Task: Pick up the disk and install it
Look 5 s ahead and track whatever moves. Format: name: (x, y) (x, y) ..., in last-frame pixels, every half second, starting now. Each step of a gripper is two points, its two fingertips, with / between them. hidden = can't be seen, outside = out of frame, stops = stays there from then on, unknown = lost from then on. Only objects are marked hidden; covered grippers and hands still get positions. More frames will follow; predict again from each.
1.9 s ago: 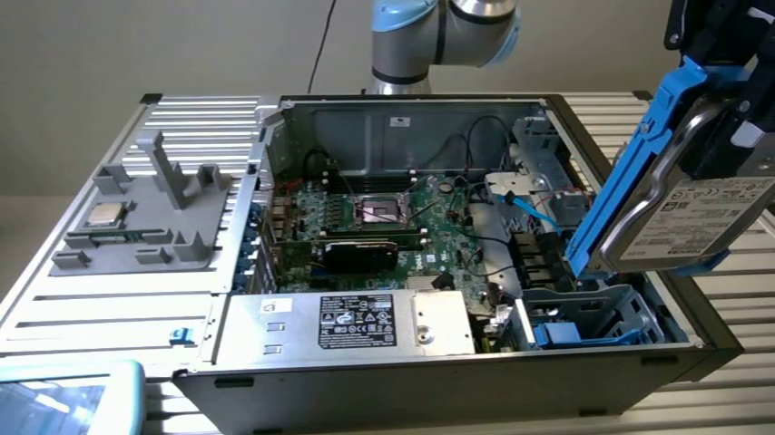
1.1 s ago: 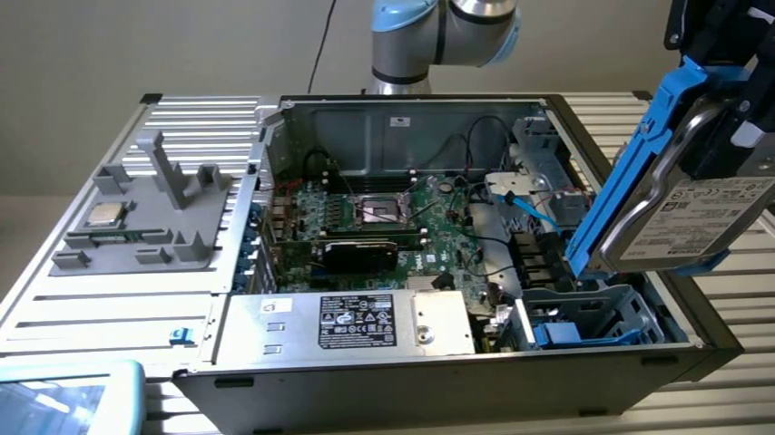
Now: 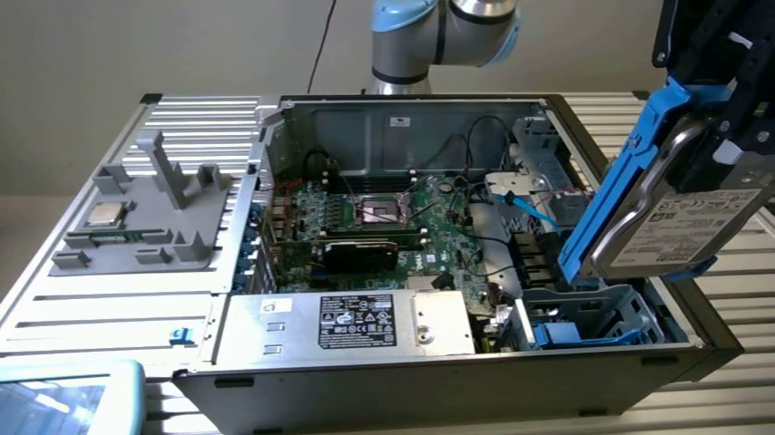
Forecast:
hard disk in blue caddy: (679, 191) (675, 195) (670, 200) (665, 204) (658, 211) (652, 217) (645, 224) (640, 230) (637, 234) stops
gripper: (662, 153)/(690, 183) (658, 156)/(685, 186) (655, 160)/(682, 190) (648, 164)/(673, 194) (642, 171)/(666, 201) (636, 181)/(658, 212) (630, 191)/(651, 221) (623, 199)/(643, 230) (621, 201)/(641, 232) (620, 202)/(639, 232) (615, 204)/(634, 234)

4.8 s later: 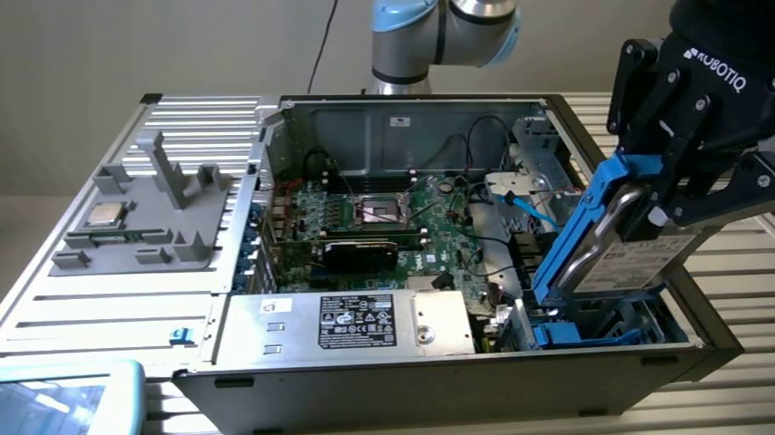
hard disk in blue caddy: (633, 236) (631, 240) (628, 243) (626, 247) (624, 251) (622, 253) (621, 255) (620, 257) stops
gripper: (616, 202)/(635, 232) (613, 207)/(631, 237) (612, 211)/(630, 240) (610, 215)/(628, 245) (609, 220)/(627, 250) (606, 224)/(624, 254) (604, 227)/(622, 257) (603, 229)/(620, 259) stops

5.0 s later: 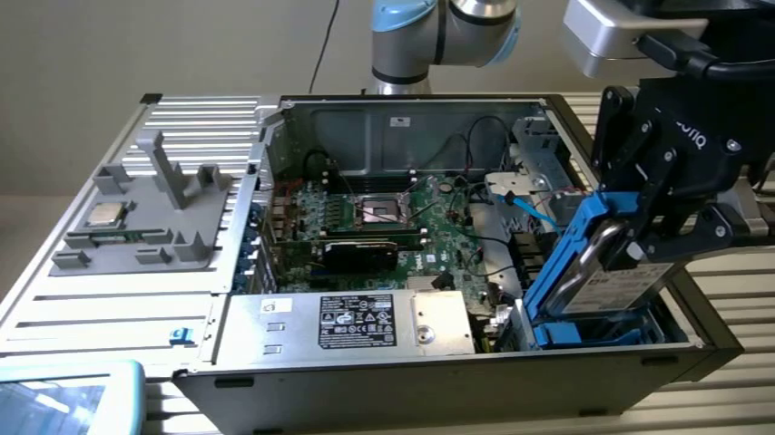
hard disk in blue caddy: (616, 262) (614, 265) (612, 268) (610, 271) (608, 273) (608, 273) (608, 273) (599, 288) (576, 325) stops
gripper: (600, 232)/(617, 261) (597, 235)/(614, 264) (595, 239)/(610, 268) (592, 242)/(608, 271) (592, 243)/(607, 272) (592, 243)/(607, 272) (592, 243)/(607, 272) (590, 238)/(610, 276) (590, 233)/(614, 277) (616, 231)/(642, 275) (641, 226)/(670, 270)

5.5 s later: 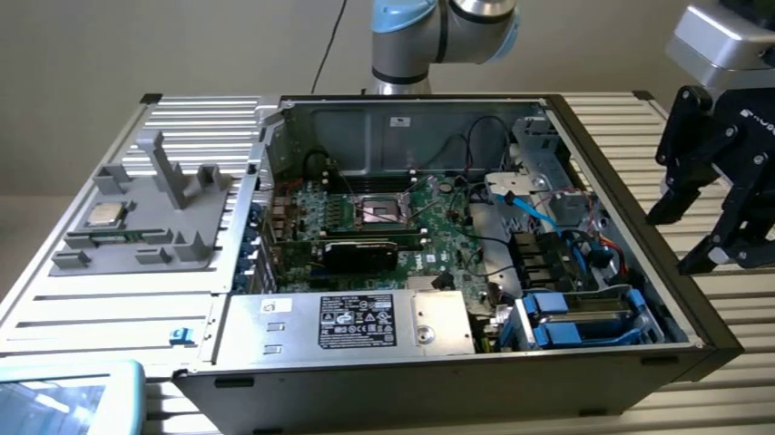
gripper: (664, 221)/(695, 264) (665, 216)/(696, 258) (665, 216)/(696, 258) (665, 216)/(696, 258) (662, 215)/(694, 258) (650, 211)/(684, 259) (643, 215)/(674, 262) (640, 220)/(666, 267) (628, 221)/(651, 267) (618, 222)/(640, 266) (614, 225)/(634, 269)

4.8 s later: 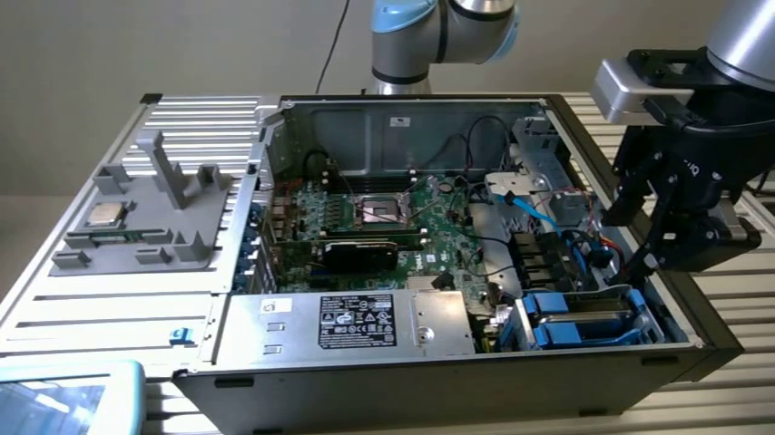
gripper: (615, 224)/(636, 268) (611, 227)/(630, 270) (611, 229)/(627, 273) (612, 229)/(626, 272) (604, 225)/(617, 267) (600, 225)/(611, 266) (599, 229)/(607, 270) (593, 232)/(599, 272) (592, 232)/(596, 272) stops

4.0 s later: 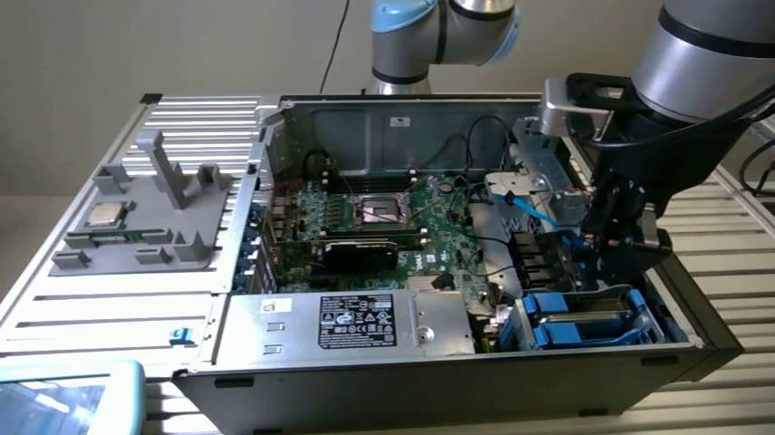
gripper: (592, 232)/(596, 272) (593, 231)/(596, 272) (591, 232)/(592, 272) (591, 231)/(592, 271) (592, 237)/(591, 266) (591, 242)/(591, 262) (588, 231)/(587, 250) (590, 231)/(590, 250) (589, 237)/(589, 256) stops

